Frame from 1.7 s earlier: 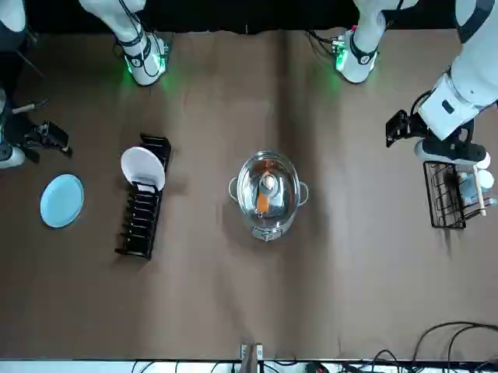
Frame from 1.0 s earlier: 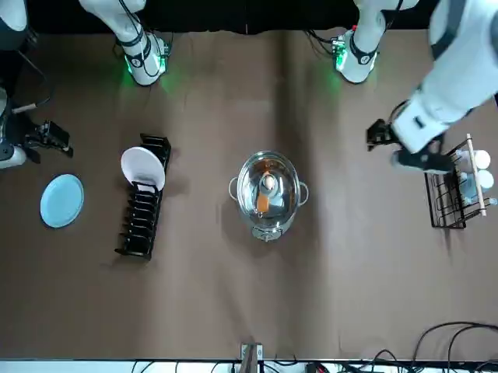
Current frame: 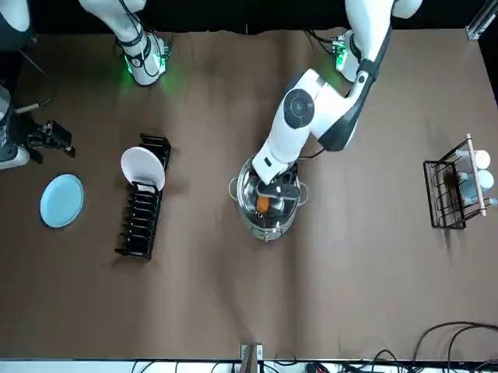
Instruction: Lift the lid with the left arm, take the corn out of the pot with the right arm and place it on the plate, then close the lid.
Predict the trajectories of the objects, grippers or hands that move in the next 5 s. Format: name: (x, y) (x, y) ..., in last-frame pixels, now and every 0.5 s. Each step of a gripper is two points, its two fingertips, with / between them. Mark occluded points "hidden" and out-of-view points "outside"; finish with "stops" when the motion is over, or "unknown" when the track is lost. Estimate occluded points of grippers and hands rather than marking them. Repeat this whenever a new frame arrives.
glass pot lid: (268, 189) (268, 189) (268, 189) (268, 189) (268, 189) (292, 192) (329, 200) (363, 209) (382, 214) stops
left gripper: (74, 156)/(72, 150) (80, 156)/(78, 150) (86, 156)/(84, 149) (91, 156)/(88, 150) (92, 160)/(90, 153) (113, 166)/(112, 160) (146, 161)/(146, 154) (178, 143)/(179, 138) (207, 129)/(209, 124) (237, 150)/(239, 144) (255, 181)/(260, 175)
right gripper: (272, 185)/(262, 176) (273, 186)/(263, 178) (273, 187)/(263, 179) (272, 187)/(264, 180) (272, 186)/(265, 180) (293, 190)/(287, 183) (326, 198)/(323, 190) (359, 207)/(357, 199) (378, 213)/(376, 205) stops

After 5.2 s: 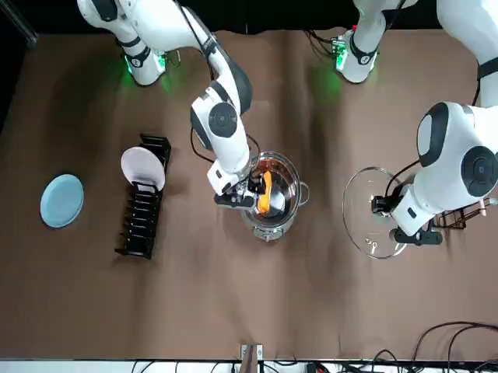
glass pot lid: (378, 213) (379, 213) (379, 213) (379, 213) (379, 213) (374, 212) (365, 210) (322, 194) (279, 188) (267, 190) (267, 192)
orange corn cob: (265, 192) (265, 192) (265, 192) (264, 192) (265, 192) (264, 190) (262, 186) (224, 200) (140, 224) (74, 220) (55, 204)
left gripper: (260, 192)/(265, 186) (259, 190)/(271, 186) (259, 190)/(275, 187) (258, 192)/(273, 190) (259, 193)/(272, 191) (258, 190)/(272, 188) (255, 186)/(270, 183) (222, 203)/(235, 195) (146, 229)/(152, 220) (83, 224)/(86, 218) (64, 207)/(66, 201)
right gripper: (373, 211)/(372, 204) (374, 212)/(372, 204) (374, 212)/(373, 204) (375, 212)/(374, 204) (375, 212)/(374, 204) (370, 211)/(368, 203) (361, 208)/(360, 201) (320, 192)/(316, 184) (280, 184)/(274, 177) (271, 186)/(264, 180) (270, 187)/(263, 181)

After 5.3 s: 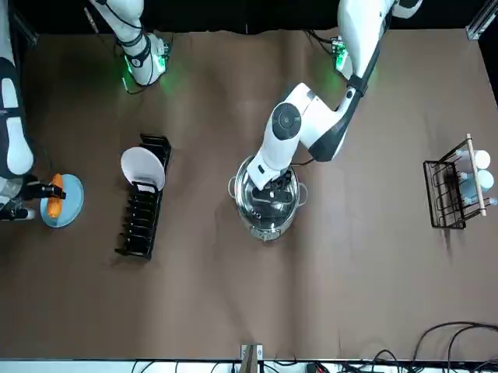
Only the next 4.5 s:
left gripper: (63, 198)/(65, 192) (65, 198)/(67, 192) (69, 200)/(71, 194) (68, 202)/(70, 194) (64, 201)/(65, 192) (71, 196)/(72, 188) (85, 184)/(84, 177) (81, 164)/(81, 156) (78, 143)/(77, 135) (84, 137)/(84, 129)
right gripper: (271, 188)/(264, 182) (271, 187)/(264, 181) (271, 186)/(264, 180) (272, 186)/(263, 179) (272, 187)/(261, 178) (296, 181)/(286, 171) (336, 168)/(330, 157) (358, 152)/(355, 142) (381, 136)/(379, 127) (384, 136)/(383, 127)

